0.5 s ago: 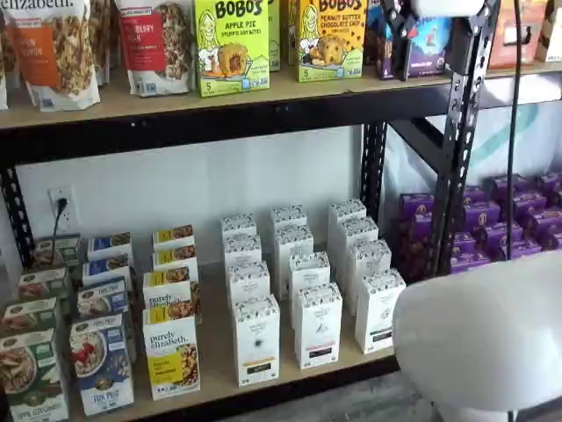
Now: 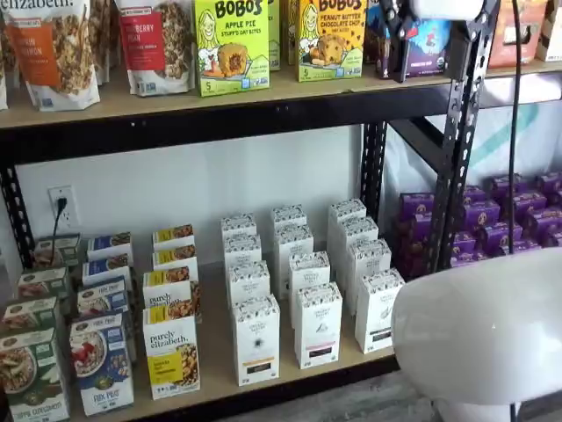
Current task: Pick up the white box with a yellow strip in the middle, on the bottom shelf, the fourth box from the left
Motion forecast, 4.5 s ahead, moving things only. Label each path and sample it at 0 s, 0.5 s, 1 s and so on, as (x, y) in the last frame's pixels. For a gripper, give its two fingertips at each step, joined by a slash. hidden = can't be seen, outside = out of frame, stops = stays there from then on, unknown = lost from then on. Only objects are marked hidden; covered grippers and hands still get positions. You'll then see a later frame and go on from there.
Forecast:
gripper: (399, 72)/(453, 73) (387, 97)/(440, 94) (366, 131)/(417, 127) (347, 157)/(396, 151) (337, 176)/(384, 168) (322, 192)/(366, 185) (306, 209)/(349, 203) (301, 234)/(341, 228) (290, 257)/(329, 251) (277, 275)/(314, 268)

